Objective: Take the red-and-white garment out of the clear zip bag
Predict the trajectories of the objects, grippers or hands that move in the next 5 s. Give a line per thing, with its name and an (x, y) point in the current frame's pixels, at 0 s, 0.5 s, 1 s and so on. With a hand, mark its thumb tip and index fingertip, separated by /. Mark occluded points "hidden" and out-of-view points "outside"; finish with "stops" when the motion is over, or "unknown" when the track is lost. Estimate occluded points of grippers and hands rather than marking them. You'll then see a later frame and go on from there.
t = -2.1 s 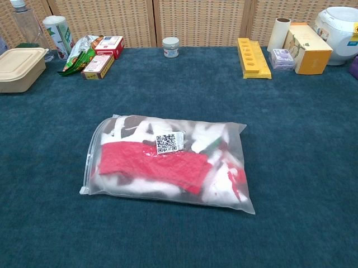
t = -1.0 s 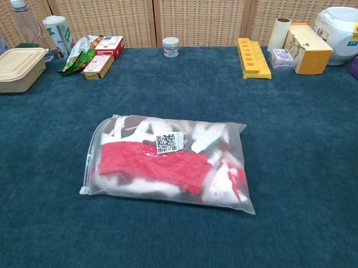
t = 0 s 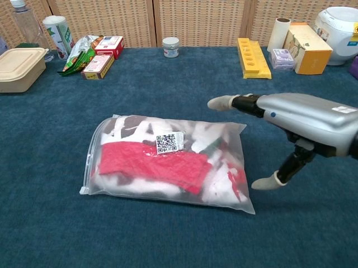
clear zip bag: (167, 161) (166, 159) (171, 154) (172, 153) (173, 153) (173, 152) (189, 138) (209, 120) (213, 119) (214, 122) (218, 119)
red-and-white garment: (167, 160) (166, 159) (170, 153) (172, 152) (172, 152) (173, 152) (188, 138) (209, 121) (214, 120) (215, 124) (218, 120)
left robot hand: outside outside outside outside outside outside outside outside (36, 71)/(63, 47) (101, 85)/(126, 59) (130, 91)/(155, 63)
right robot hand: (252, 186)/(208, 104) (225, 184)/(184, 114) (240, 148)/(195, 88) (232, 141)/(176, 89) (209, 155)/(152, 109) (203, 157)/(158, 118) (207, 147)/(177, 112) (221, 136)/(199, 95) (228, 137)/(206, 90) (231, 140)/(208, 91) (233, 136)/(210, 87)

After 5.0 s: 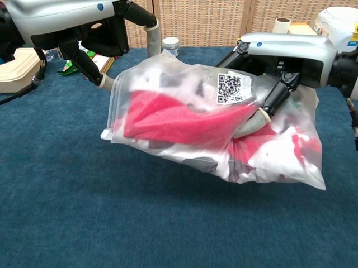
clear zip bag: (217, 120) (220, 113) (220, 111) (219, 109) (223, 103) (220, 111) (226, 129) (238, 138) (249, 127) (247, 130) (249, 128)
red-and-white garment: (217, 121) (221, 115) (220, 112) (219, 110) (223, 104) (221, 112) (226, 130) (238, 138) (247, 126) stops
left robot hand: (130, 92)/(155, 63) (129, 84)/(149, 57) (132, 79)/(151, 50) (141, 76)/(161, 44) (152, 78)/(166, 48) (155, 79)/(164, 59) (164, 104)/(167, 85) (178, 119)/(178, 105) (189, 109)/(187, 98) (191, 101)/(191, 92) (200, 89)/(200, 82)
right robot hand: (233, 137)/(210, 88) (237, 130)/(215, 81) (236, 128)/(216, 79) (235, 127)/(215, 76) (234, 118)/(214, 66) (233, 126)/(215, 77) (237, 139)/(219, 98) (254, 140)/(235, 93) (282, 118)/(256, 50) (316, 126)/(282, 61) (337, 139)/(298, 94)

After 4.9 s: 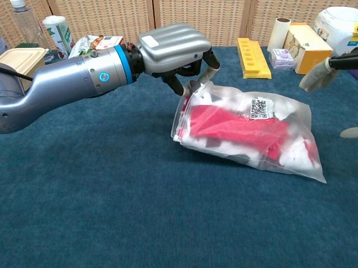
clear zip bag: (249, 130) (252, 124) (255, 126) (249, 126) (242, 126) (241, 128) (236, 128) (231, 127) (227, 123) (231, 121) (237, 121)
red-and-white garment: (247, 128) (250, 123) (253, 125) (247, 125) (241, 125) (239, 127) (235, 127) (230, 126) (226, 123) (227, 120) (228, 117)
left robot hand: (198, 92)/(199, 84) (206, 77)/(207, 72) (208, 79)/(208, 74) (201, 82)/(202, 76) (194, 84)/(195, 78) (195, 86)/(196, 80) (195, 87)/(196, 80) (197, 87)/(197, 81) (194, 86)/(195, 80) (187, 81)/(187, 75) (174, 75)/(173, 69)
right robot hand: (341, 135)/(301, 87) (323, 157)/(285, 126) (310, 174)/(276, 160) (317, 171)/(279, 161) (314, 166)/(276, 157) (306, 170)/(270, 163) (296, 173)/(276, 166) (284, 172)/(278, 167) (279, 165)/(278, 159) (290, 162)/(292, 155) (307, 168)/(307, 163)

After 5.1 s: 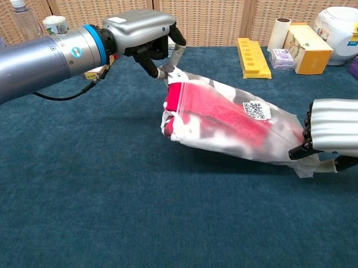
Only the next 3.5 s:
clear zip bag: (238, 121) (255, 119) (265, 115) (287, 115) (290, 107) (285, 97) (284, 93) (282, 98)
red-and-white garment: (228, 116) (219, 110) (193, 104) (158, 101) (152, 103) (154, 107) stops
left robot hand: (172, 74)/(171, 68) (156, 63)/(154, 56) (134, 53)/(133, 47) (103, 52)/(103, 46) (90, 65)/(96, 44) (61, 78)/(74, 18) outside outside
right robot hand: (311, 169)/(310, 164) (323, 165)/(322, 160) (337, 159)/(336, 155) (357, 150)/(357, 146) (357, 132)/(348, 125) (357, 102)/(329, 75) outside outside

